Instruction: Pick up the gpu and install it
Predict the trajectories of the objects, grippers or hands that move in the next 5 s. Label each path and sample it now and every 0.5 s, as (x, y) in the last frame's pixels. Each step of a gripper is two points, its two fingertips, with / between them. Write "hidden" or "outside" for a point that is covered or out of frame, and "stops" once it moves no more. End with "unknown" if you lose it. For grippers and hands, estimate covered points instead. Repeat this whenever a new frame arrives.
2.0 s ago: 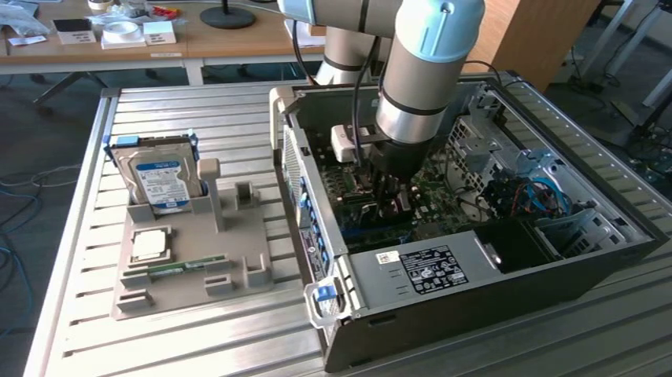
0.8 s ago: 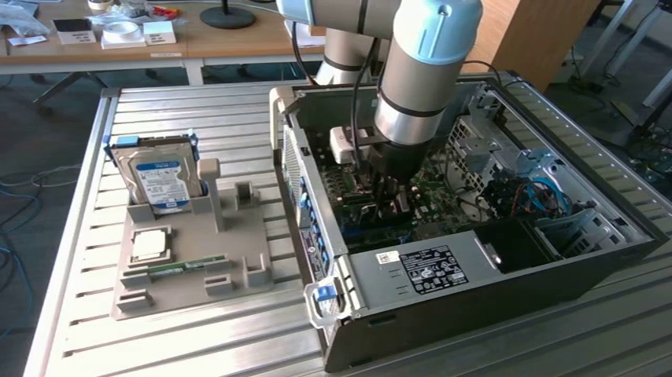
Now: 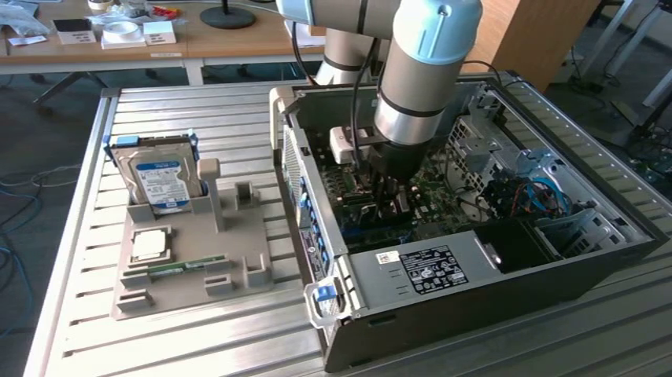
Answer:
gripper: (375, 212)/(378, 221) (374, 210)/(379, 223) (373, 205)/(381, 227) (373, 203)/(382, 227) (375, 194)/(385, 219) (378, 185)/(388, 209) (380, 174)/(391, 199) (383, 164)/(394, 189) stops

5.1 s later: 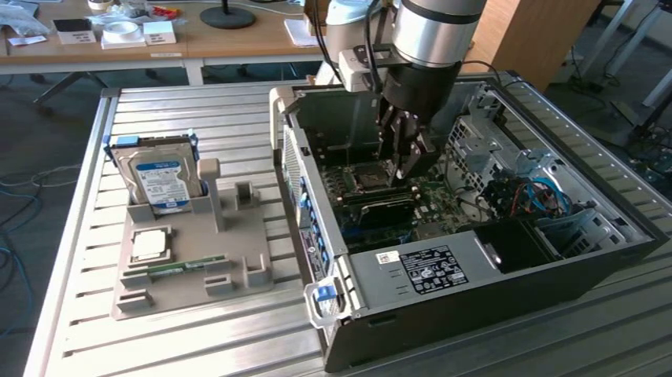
gripper: (384, 160)/(396, 185) (386, 164)/(394, 182) (388, 169)/(392, 178) (389, 173)/(390, 173) (389, 173)/(390, 173) (389, 173)/(390, 173) (389, 174)/(389, 174) (388, 178)/(388, 178) stops

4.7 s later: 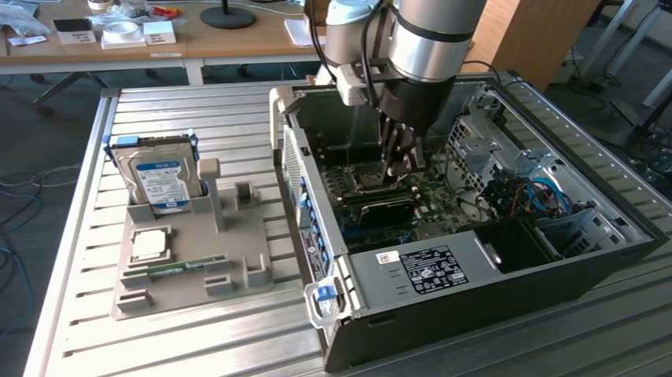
gripper: (387, 181)/(387, 182) (385, 183)/(385, 183) (383, 186)/(383, 187) (382, 191)/(382, 191) (381, 193)/(381, 194) (382, 194)/(382, 194) (382, 197)/(382, 197) stops

